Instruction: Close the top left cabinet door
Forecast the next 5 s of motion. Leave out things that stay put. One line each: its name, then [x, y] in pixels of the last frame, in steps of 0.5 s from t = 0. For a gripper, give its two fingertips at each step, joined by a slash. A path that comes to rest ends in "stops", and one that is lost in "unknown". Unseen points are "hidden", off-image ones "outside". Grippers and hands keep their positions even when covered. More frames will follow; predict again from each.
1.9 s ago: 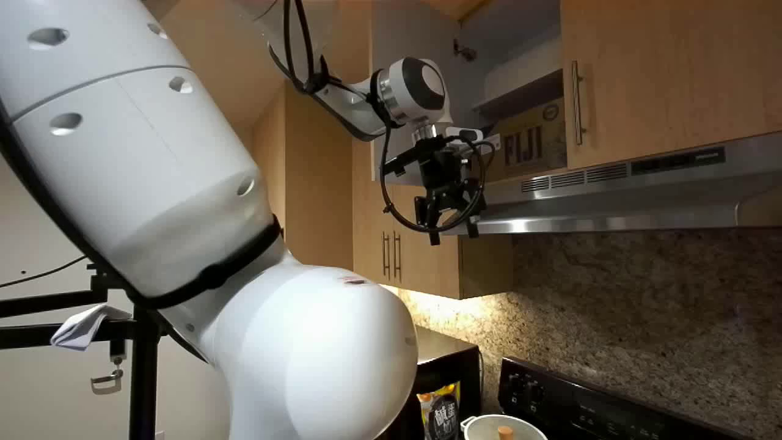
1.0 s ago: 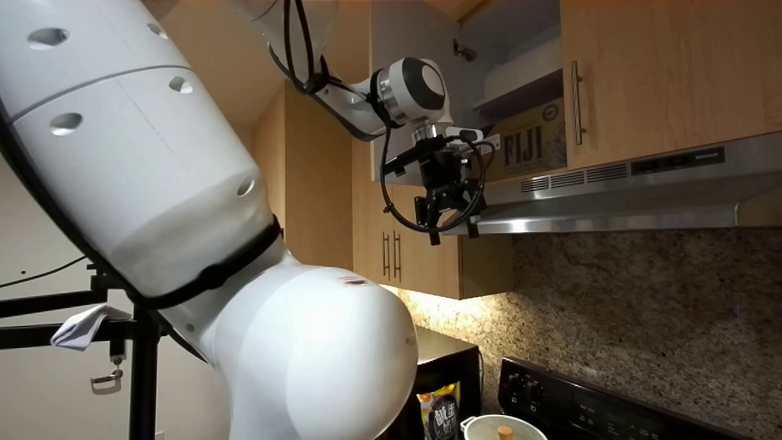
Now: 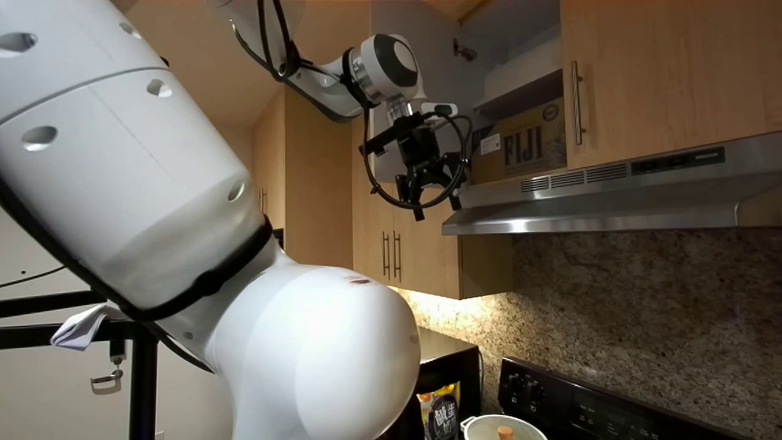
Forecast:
gripper: [457, 211]/[424, 221] [444, 175]/[413, 192] [423, 145]/[394, 164] [401, 119]/[374, 139] [395, 108]/[370, 130] [391, 101]/[369, 123] [376, 95]/[355, 113] [379, 96]/[359, 112] [392, 93]/[374, 109] [399, 84]/[382, 101] [408, 74]/[391, 91]

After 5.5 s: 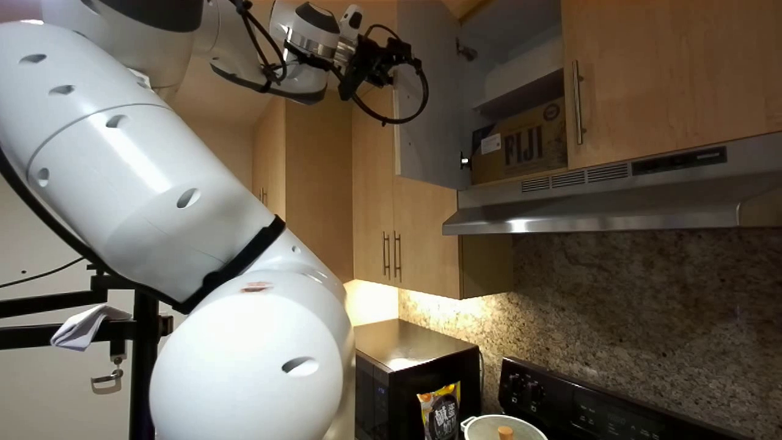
wooden cabinet door: [430, 89] [442, 87] [452, 85] [460, 84] [464, 83] [466, 83] [466, 83] [466, 83] [467, 83] [475, 82] [483, 82]
gripper: [420, 66]/[403, 84] [441, 66]/[423, 84] [459, 61]/[441, 78] [470, 47]/[452, 64] [482, 51]/[464, 69] [440, 60]/[423, 75] [431, 83]/[414, 98] [449, 93]/[431, 111] [465, 95]/[444, 113] [480, 97]/[458, 113] [501, 98]/[478, 114]

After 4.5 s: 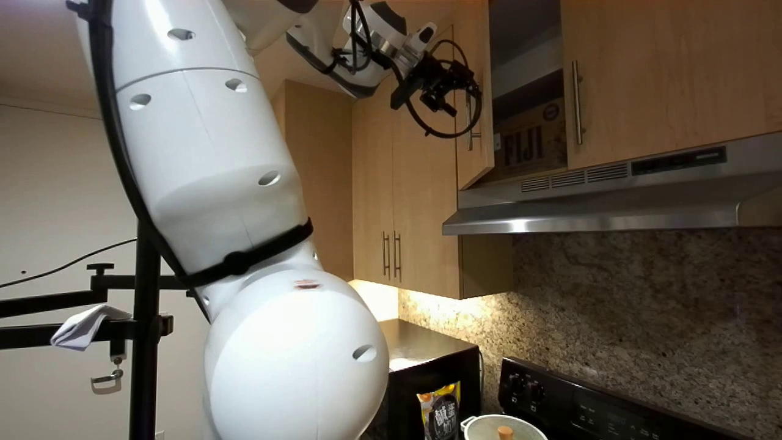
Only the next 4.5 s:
wooden cabinet door: [474, 82] [482, 82] [488, 82] [494, 83] [499, 83] [505, 84] stops
gripper: [479, 97]/[457, 113] [500, 98]/[477, 114] [510, 106]/[485, 121] [509, 107]/[484, 121] [502, 120]/[478, 134] [481, 143]/[459, 154] [485, 171]/[458, 187] [486, 202]/[450, 219] [480, 236]/[439, 246] [489, 251]/[449, 254]

